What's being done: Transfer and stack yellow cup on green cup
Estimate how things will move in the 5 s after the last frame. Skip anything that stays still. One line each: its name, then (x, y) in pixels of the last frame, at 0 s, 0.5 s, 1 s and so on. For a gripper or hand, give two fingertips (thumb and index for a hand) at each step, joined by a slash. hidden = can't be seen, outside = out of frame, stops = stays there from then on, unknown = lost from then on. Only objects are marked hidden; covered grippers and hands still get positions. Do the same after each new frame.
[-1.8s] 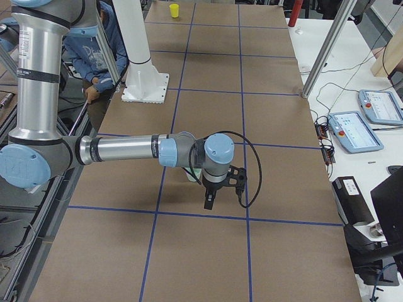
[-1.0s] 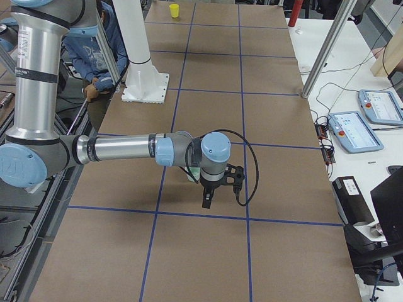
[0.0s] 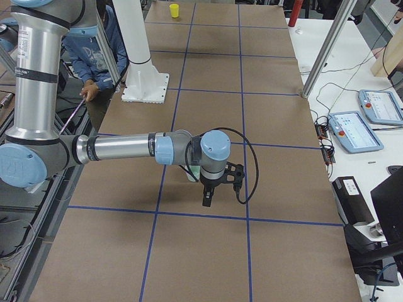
robot's left gripper: outside/(203, 0) outside/(188, 0) outside outside/(203, 2) (196, 0)/(205, 4) (189, 8)/(199, 10) (180, 10)/(189, 11) (171, 16)/(180, 16) (168, 15)/(178, 14) stops
robot's right gripper: (211, 181)/(207, 202) (210, 178)/(207, 199) (209, 177)/(206, 198) (208, 176)/(206, 197) (207, 173)/(204, 193) (208, 170)/(207, 190) (209, 168)/(208, 188) (209, 169)/(208, 188) (207, 168)/(206, 188) (204, 167)/(203, 187) (204, 165)/(203, 185)

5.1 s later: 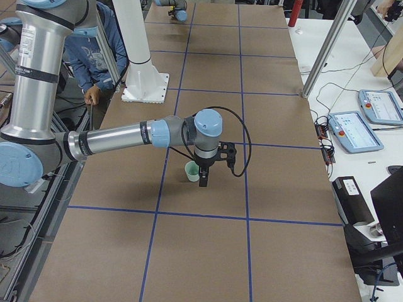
yellow cup: (174, 11) hidden hidden hidden hidden hidden hidden (234, 4) (240, 19) (250, 41) hidden
hand on the left: (86, 95)/(86, 101) (85, 94)/(83, 100) (83, 94)/(81, 99) (82, 88)/(79, 92) (81, 82)/(78, 86) (81, 81)/(78, 86) (81, 82)/(78, 87) (81, 81)/(77, 86) outside outside (84, 87)/(82, 92)
hand on the right: (86, 99)/(89, 104) (85, 97)/(88, 103) (84, 96)/(87, 102) (81, 92)/(85, 100) (78, 89)/(82, 97) (78, 90)/(83, 98) (78, 91)/(83, 98) (78, 90)/(82, 97) (83, 89)/(86, 96) (91, 87)/(92, 94) (86, 93)/(89, 100)
robot's left gripper: (168, 12)/(176, 11) (169, 2)/(176, 2) outside outside outside/(201, 0) outside outside (224, 1)/(229, 6) (246, 18)/(248, 24) (250, 45)/(249, 50) (246, 64)/(242, 68)
robot's right gripper: (203, 164)/(203, 184) (200, 161)/(199, 181) (201, 161)/(200, 180) (203, 159)/(203, 179) (205, 160)/(205, 180) (207, 164)/(206, 184) (208, 167)/(207, 187) (213, 163)/(213, 183) (221, 154)/(223, 173) (229, 135)/(234, 152) (234, 101)/(240, 117)

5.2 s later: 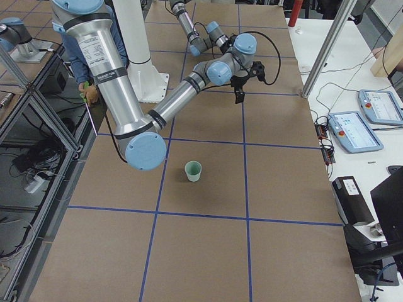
yellow cup: hidden hidden hidden (226, 69) (223, 70) (220, 71) (214, 72) stops
hand on the left: (84, 87)/(82, 92) (86, 86)/(85, 91) (89, 86)/(88, 91) (91, 85)/(90, 90) (95, 84)/(94, 89) (98, 84)/(97, 89) (97, 87)/(96, 93) (97, 88)/(96, 94) (97, 87)/(96, 92) (94, 75)/(92, 78) (91, 63)/(88, 63)
hand on the right: (83, 95)/(88, 103) (85, 96)/(90, 103) (87, 96)/(92, 103) (89, 97)/(94, 103) (91, 98)/(96, 104) (93, 99)/(99, 105) (93, 99)/(98, 105) (93, 99)/(98, 104) (93, 99)/(98, 104) (96, 95)/(100, 100) (99, 91)/(103, 96)
robot's left gripper: (243, 68)/(237, 71) (235, 70)/(228, 72) (228, 74)/(221, 76) (228, 73)/(220, 76) (228, 73)/(220, 77) (224, 74)/(215, 77) (218, 74)/(208, 75) stops
robot's right gripper: (233, 86)/(237, 102) (227, 67)/(227, 82) (226, 63)/(226, 78) (224, 63)/(224, 77) (222, 64)/(221, 78) (222, 66)/(222, 79) (222, 66)/(221, 79) (222, 63)/(221, 77) (219, 67)/(218, 80) (216, 67)/(215, 79) (214, 69)/(213, 78)

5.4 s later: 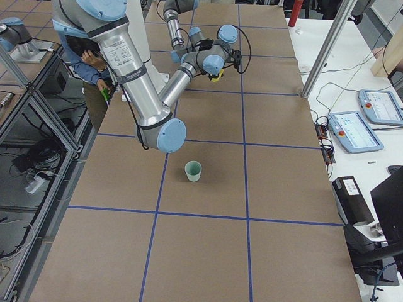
yellow cup: (215, 74) (215, 74) (214, 73) (213, 72) (216, 74) (228, 81) (220, 116) (209, 141) (202, 152) (197, 163) (196, 166)
hand on the left: (89, 54)/(85, 52) (92, 55)/(87, 54) (93, 58)/(88, 57) (93, 62)/(88, 63) (92, 64)/(87, 66) (88, 61)/(85, 62) (90, 60)/(86, 62) (92, 62)/(86, 64) (91, 69)/(85, 70) (88, 77)/(82, 78) (89, 81)/(83, 84)
hand on the right: (101, 88)/(105, 93) (101, 88)/(105, 93) (101, 88)/(104, 93) (100, 88)/(104, 93) (100, 88)/(104, 93) outside (100, 88)/(104, 93) (100, 88)/(104, 92) (97, 85)/(98, 89) (93, 81)/(88, 84) (90, 86)/(90, 90)
robot's left gripper: (221, 76)/(211, 79) (221, 75)/(211, 78) (220, 75)/(210, 78) (219, 75)/(209, 78) (217, 75)/(203, 78) (220, 72)/(207, 76) (234, 63)/(224, 71) (253, 59)/(247, 69) (258, 57)/(254, 65) stops
robot's right gripper: (213, 69)/(213, 77) (213, 71)/(213, 76) (214, 72)/(214, 77) (214, 73)/(214, 75) (218, 75)/(217, 76) (228, 84)/(228, 85) (222, 121)/(222, 121) (205, 145)/(205, 145) (202, 156)/(201, 157) (196, 164)/(196, 165) (192, 166)/(191, 167)

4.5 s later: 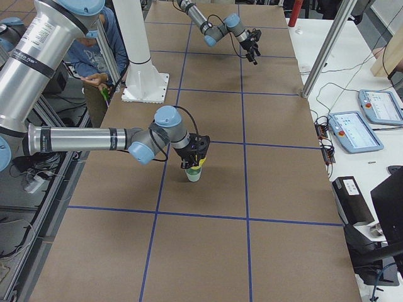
hand on the left: (88, 77)/(82, 79) (89, 81)/(83, 84) (91, 84)/(86, 87) (96, 82)/(93, 87) (101, 81)/(101, 86) (101, 81)/(100, 86) (100, 80)/(100, 85) (100, 78)/(99, 83) (97, 79)/(96, 84) (94, 80)/(92, 85) (93, 80)/(90, 85)
hand on the right: (93, 81)/(88, 84) (90, 86)/(90, 90) (90, 90)/(93, 96) (94, 95)/(97, 99) (98, 99)/(101, 103) (95, 98)/(101, 100) (95, 97)/(99, 100) (96, 96)/(98, 100) (92, 93)/(94, 97) (88, 90)/(91, 95) (86, 87)/(90, 93)
robot's left gripper: (258, 56)/(255, 64) (258, 56)/(255, 64) (258, 56)/(255, 63) (258, 55)/(255, 63) (258, 54)/(255, 62) (256, 48)/(254, 55) (253, 29)/(252, 37) (252, 5)/(250, 12) outside outside outside
robot's right gripper: (196, 164)/(195, 165) (191, 166)/(191, 167) (192, 169)/(192, 170) (193, 170)/(193, 170) (194, 168)/(193, 172) (200, 156)/(195, 173) (215, 153)/(211, 171) (230, 156)/(229, 173) (231, 159)/(233, 177) (231, 161)/(232, 179) (232, 165)/(233, 184)

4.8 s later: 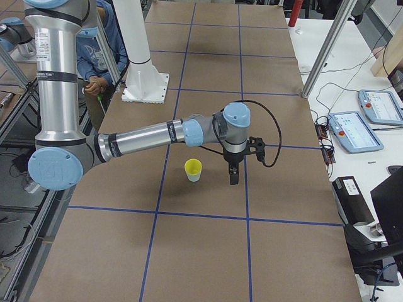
robot's right gripper: (231, 164)/(233, 183) (232, 167)/(234, 186) (231, 169)/(232, 188) (229, 169)/(231, 188) (227, 171)/(229, 190) (228, 169)/(229, 189) (227, 170)/(228, 189) (226, 171)/(227, 190) stops

